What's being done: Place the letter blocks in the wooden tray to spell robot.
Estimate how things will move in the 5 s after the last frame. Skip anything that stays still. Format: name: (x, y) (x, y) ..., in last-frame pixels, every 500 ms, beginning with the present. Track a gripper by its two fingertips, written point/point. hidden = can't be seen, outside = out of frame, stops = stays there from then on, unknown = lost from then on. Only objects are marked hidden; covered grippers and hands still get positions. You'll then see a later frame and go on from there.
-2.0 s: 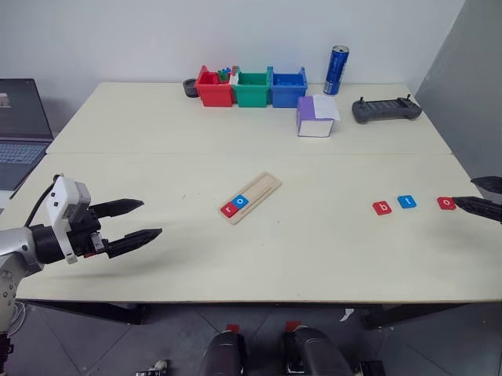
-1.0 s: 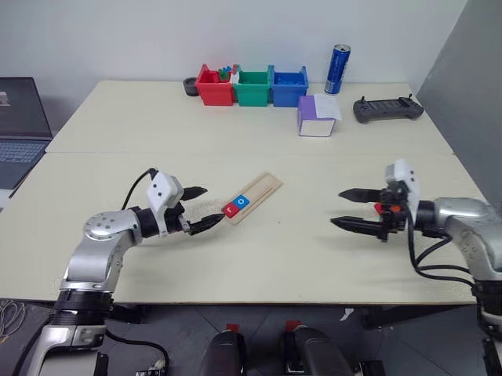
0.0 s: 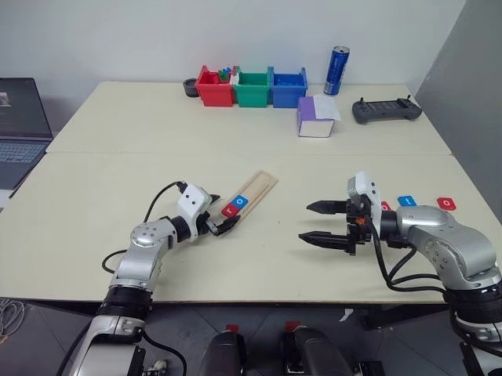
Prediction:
wooden tray: (249, 197) (249, 197) (248, 197) (248, 197) (249, 198) (257, 200) (294, 222) (301, 228) stops
red letter r block: (230, 211) (230, 211) (230, 211) (231, 211) (231, 211) (236, 211) (264, 222) (270, 225) stops
blue letter o block: (239, 202) (239, 202) (239, 202) (239, 202) (240, 202) (247, 203) (280, 220) (286, 225) stops
left gripper: (220, 197)/(241, 216) (221, 197)/(241, 216) (223, 198)/(244, 217) (226, 201)/(248, 219) (227, 202)/(250, 219) (232, 203)/(251, 219) (267, 211)/(273, 237) (274, 215)/(278, 241) (276, 216)/(279, 244) (275, 216)/(278, 245) (234, 198)/(238, 229)
right gripper: (298, 236)/(306, 207) (298, 236)/(306, 208) (297, 238)/(304, 210) (296, 240)/(303, 212) (296, 240)/(303, 211) (302, 234)/(312, 208) (355, 244)/(366, 217) (361, 247)/(375, 220) (359, 246)/(372, 218) (357, 246)/(369, 218) (380, 214)/(404, 201)

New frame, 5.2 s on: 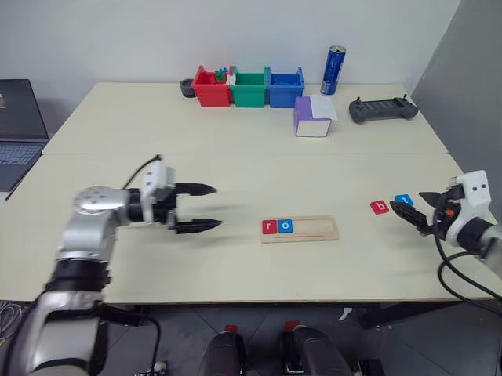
red letter b block: (379, 207) (383, 209) (382, 208) (381, 208) (381, 208) (380, 208) (378, 208) (371, 219) (366, 231) stops
left gripper: (217, 190)/(222, 222) (207, 204)/(212, 238) (207, 206)/(215, 240) (206, 210)/(214, 246) (206, 211)/(212, 246) (205, 212)/(211, 246) (204, 213)/(210, 247) (203, 210)/(209, 244) stops
right gripper: (390, 201)/(418, 193) (381, 196)/(413, 190) (373, 199)/(405, 194) (372, 199)/(404, 194) (371, 199)/(403, 194) (369, 203)/(398, 198) (366, 209)/(391, 205) (364, 223)/(381, 219) (357, 234)/(377, 230) (362, 240)/(373, 226) (367, 247)/(370, 222)

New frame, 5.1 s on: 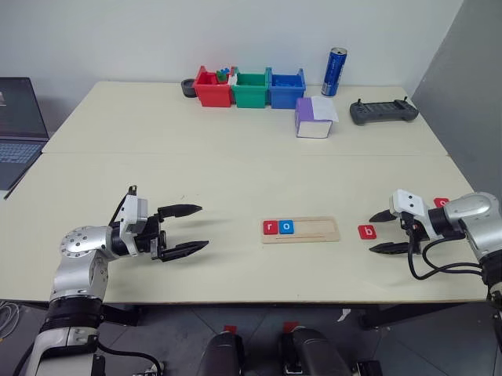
red letter b block: (367, 232) (360, 225) (318, 222) (304, 225) (302, 226) (300, 226) (298, 226) (298, 226) (299, 227) (296, 227) (294, 226)
right gripper: (369, 249)/(369, 221) (362, 234)/(364, 218) (322, 230)/(320, 214) (307, 232)/(305, 217) (306, 233)/(302, 218) (304, 233)/(301, 218) (302, 233)/(299, 215) (302, 233)/(297, 207) (350, 211)/(365, 195) (416, 199)/(447, 194) (438, 199)/(468, 196)

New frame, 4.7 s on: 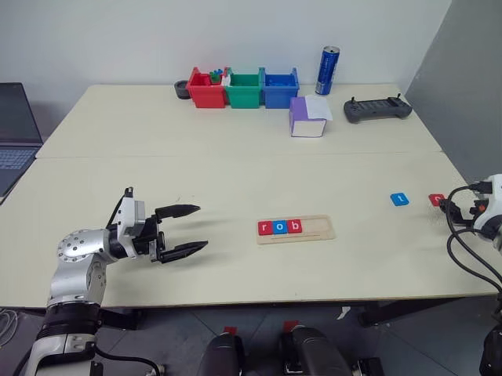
red letter o block: (437, 200) (434, 195) (430, 190) (427, 184) (378, 214) (372, 225) (369, 224) (372, 227) (363, 225) stops
right gripper: (439, 201)/(471, 197) (434, 196)/(462, 194) (425, 190)/(449, 188) (416, 184)/(435, 183) (368, 215)/(387, 212) (368, 219)/(394, 210) (373, 233)/(376, 205) (375, 237)/(375, 219) (373, 236)/(376, 233) (369, 243)/(369, 215) (364, 235)/(365, 217)

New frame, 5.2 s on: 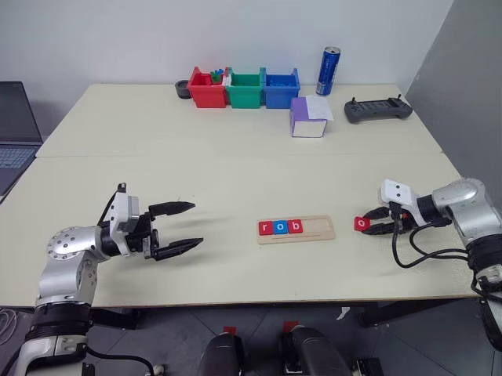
red letter o block: (362, 224) (323, 221) (312, 224) stops
blue letter t block: hidden hidden hidden hidden hidden (405, 202) (401, 200) (399, 200) (404, 201) (382, 215) (373, 224)
left gripper: (196, 204)/(204, 239) (198, 207)/(206, 241) (200, 211)/(207, 246) (200, 211)/(208, 247) (200, 211)/(208, 247) (201, 211)/(208, 245) (206, 204)/(213, 239) (210, 204)/(216, 239) (212, 202)/(217, 237) stops
right gripper: (362, 232)/(363, 217) (326, 229)/(323, 213) (315, 231)/(312, 216) (311, 231)/(309, 216) (312, 233)/(308, 215) (327, 211)/(329, 183) (382, 198)/(407, 185) (387, 198)/(415, 194) (391, 200)/(413, 198) (370, 213)/(391, 212) (378, 211)/(400, 195)

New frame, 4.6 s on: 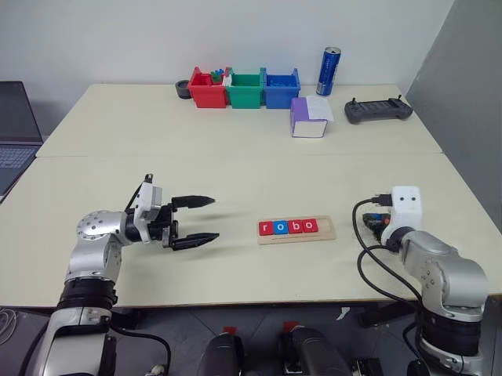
blue letter t block: (376, 219) (373, 225) (373, 224) (364, 224) (343, 225) (329, 225) (326, 223) (324, 222) stops
left gripper: (216, 201)/(220, 234) (215, 201)/(220, 234) (208, 206)/(214, 240) stops
right gripper: (364, 216)/(385, 215) (381, 210)/(403, 190) (372, 232)/(379, 208) (363, 239)/(362, 216) (344, 236)/(341, 217) (331, 232)/(327, 216) (328, 230)/(324, 214) (326, 229)/(322, 214) (325, 230)/(321, 215) (324, 232)/(319, 215) (324, 237)/(318, 211)

